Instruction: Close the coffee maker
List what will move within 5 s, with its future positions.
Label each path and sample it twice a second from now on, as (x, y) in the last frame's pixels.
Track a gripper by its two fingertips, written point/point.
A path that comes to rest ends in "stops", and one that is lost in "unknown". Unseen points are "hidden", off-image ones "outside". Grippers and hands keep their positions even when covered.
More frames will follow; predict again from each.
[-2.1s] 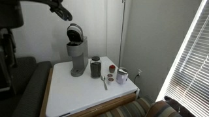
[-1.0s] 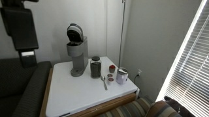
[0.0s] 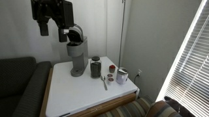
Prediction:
gripper: (64, 42)/(46, 36) (81, 15)/(60, 17) (89, 6)/(70, 10) (88, 2)/(71, 7) (87, 1)/(72, 5) (86, 3)/(71, 6) (84, 6)/(70, 9) (81, 9)/(68, 10) (80, 15)/(67, 15) (79, 19)/(70, 19) (75, 20)/(72, 20)

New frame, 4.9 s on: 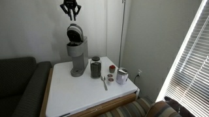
gripper: (76, 20)/(72, 20) (74, 20)/(74, 20) (74, 24)/(74, 24) (71, 25)/(71, 25) (69, 26)/(69, 26) (69, 19)/(69, 19) (70, 16)/(70, 16) (72, 21)/(72, 21) (73, 24)/(73, 24) (72, 25)/(72, 25) (69, 28)/(69, 28)

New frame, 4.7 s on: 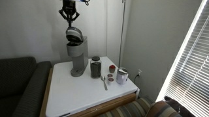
gray coffee maker lid: (74, 35) (74, 36) (74, 36) (74, 36) (75, 37) (75, 39) stops
gripper: (71, 26)/(70, 26) (68, 28)/(68, 28) (68, 28)/(68, 28) (68, 28)/(68, 28) (68, 30)/(68, 30) (69, 37)/(68, 37) (69, 38)/(69, 38) (68, 41)/(68, 41) (67, 43)/(67, 43) (67, 43)/(67, 42) (69, 39)/(69, 39)

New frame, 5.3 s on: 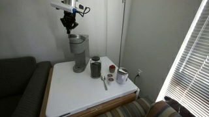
gripper: (69, 34)/(69, 34) (70, 32)/(69, 32) (69, 35)/(69, 35) (69, 37)/(69, 37) (69, 40)/(69, 40) stops

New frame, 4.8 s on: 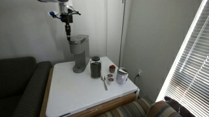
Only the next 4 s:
gripper: (69, 40)/(69, 40) (69, 40)/(69, 40) (70, 40)/(70, 40) (70, 40)/(70, 40) (72, 40)/(72, 40) (73, 39)/(73, 39) (71, 39)/(71, 39) (70, 34)/(70, 34) (66, 32)/(61, 30)

